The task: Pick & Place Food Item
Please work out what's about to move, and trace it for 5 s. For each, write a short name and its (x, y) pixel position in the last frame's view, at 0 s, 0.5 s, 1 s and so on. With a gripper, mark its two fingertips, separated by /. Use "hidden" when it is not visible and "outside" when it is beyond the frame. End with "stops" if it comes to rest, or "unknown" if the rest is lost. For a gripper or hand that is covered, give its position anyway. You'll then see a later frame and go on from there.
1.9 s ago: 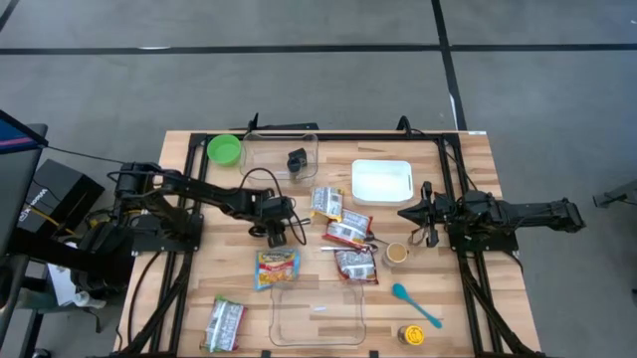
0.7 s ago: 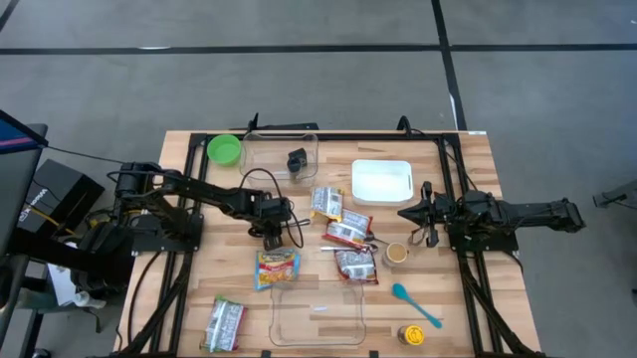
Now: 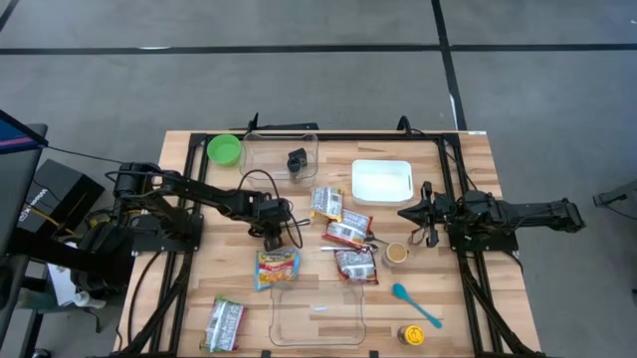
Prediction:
black spoon: (279, 228) (279, 227) (279, 227) (279, 227) (285, 212) (293, 200) (303, 194) (308, 189) (313, 185) stops
robot's left gripper: (278, 225)/(280, 231) (279, 227)/(280, 229) (279, 228)/(279, 229) (280, 227)/(280, 227) (284, 215)/(284, 216) (298, 199)/(298, 200) (307, 192)/(307, 192) (317, 191)/(317, 192) (316, 180)/(316, 181) stops
robot's right gripper: (398, 212)/(398, 212) (398, 213)/(398, 213) (398, 212)/(398, 212) (398, 212)/(398, 212) (398, 213)/(398, 213) (398, 213)/(398, 213) (398, 213)/(398, 213) (398, 212)/(398, 211) (408, 180)/(408, 180) (406, 169)/(406, 169) (379, 168)/(379, 168)

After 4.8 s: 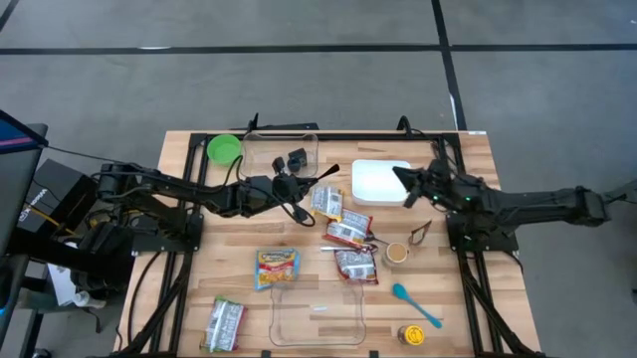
robot's right gripper: (392, 168)/(392, 168) (364, 169)/(364, 169) (351, 179)/(351, 179) (347, 177)/(350, 173) (345, 172)/(350, 166) (335, 171)/(340, 166) (326, 171)/(330, 166) (329, 165)/(332, 162) stops

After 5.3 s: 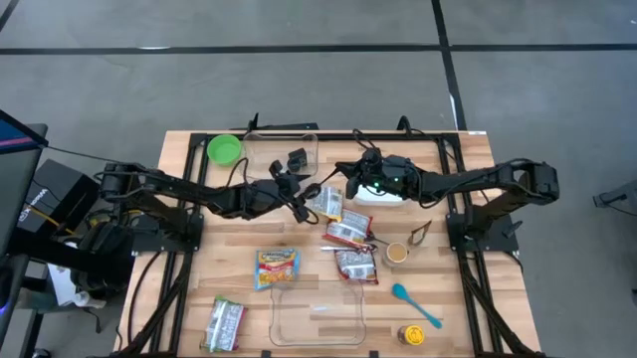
black spoon: (325, 179) (340, 176) (359, 169) (378, 165) (387, 166) (386, 170) (382, 174) (378, 178) stops
robot's right gripper: (337, 164)/(337, 164) (350, 161)/(350, 161) (367, 154)/(367, 154) (391, 149)/(391, 149) (398, 149)/(398, 149) (391, 156)/(391, 156) (390, 160)/(390, 160) (392, 162)/(392, 162) stops

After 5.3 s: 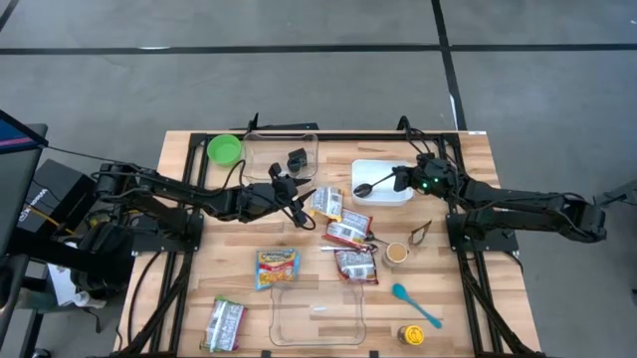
robot's left gripper: (311, 181)/(315, 189) (311, 181)/(315, 189) (311, 181)/(315, 189) (311, 181)/(315, 189) (311, 181)/(315, 189) (311, 181)/(315, 189) (315, 188)/(318, 198) (317, 211)/(316, 220) (317, 212)/(317, 222) (318, 206)/(319, 215) (318, 212)/(318, 221)
robot's right gripper: (392, 168)/(396, 167) (397, 169)/(402, 168) (399, 166)/(404, 165) (406, 161)/(412, 160) (408, 154)/(414, 153) (391, 158)/(391, 158) (379, 170)/(379, 170) (376, 176)/(376, 176) stops

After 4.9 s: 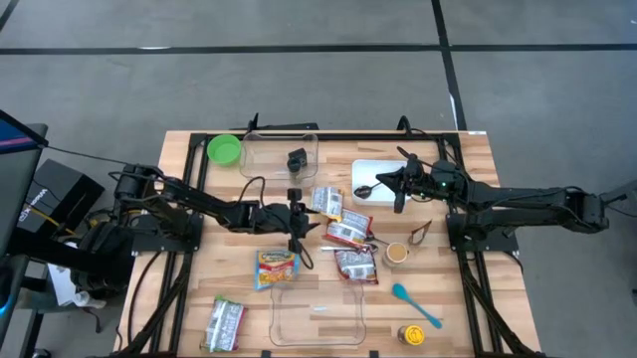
robot's left gripper: (319, 212)/(319, 222) (316, 210)/(316, 220) (316, 205)/(316, 219) (317, 206)/(317, 218) (317, 209)/(317, 215) (317, 211)/(317, 214) (317, 212)/(317, 212) (319, 212)/(319, 212) (320, 208)/(320, 208) stops
robot's right gripper: (376, 176)/(376, 176) (376, 176)/(376, 176) (376, 176)/(376, 176) (376, 176)/(376, 176) (376, 176)/(376, 176) (376, 176)/(376, 176) (376, 176)/(376, 176) (376, 176)/(376, 176) (376, 176)/(376, 176) (375, 176)/(375, 176) (372, 193)/(372, 193)

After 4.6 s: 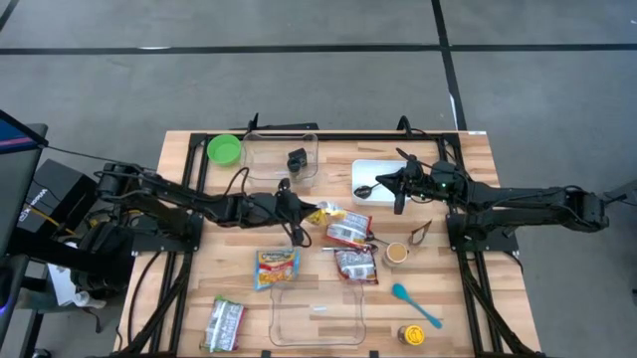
yellow snack bag: (324, 213) (323, 210) (323, 210) (323, 210) (323, 210) (323, 210) (323, 210) (324, 210) (326, 212) (331, 219) (329, 225)
robot's right gripper: (375, 178)/(375, 178) (371, 196)/(371, 196) (363, 200)/(363, 197) (349, 207)/(350, 195) (341, 213)/(341, 201) (341, 212)/(342, 204) (341, 211)/(341, 204) (341, 208)/(341, 207) (341, 207)/(341, 207) (341, 208)/(341, 208) (338, 215)/(338, 215)

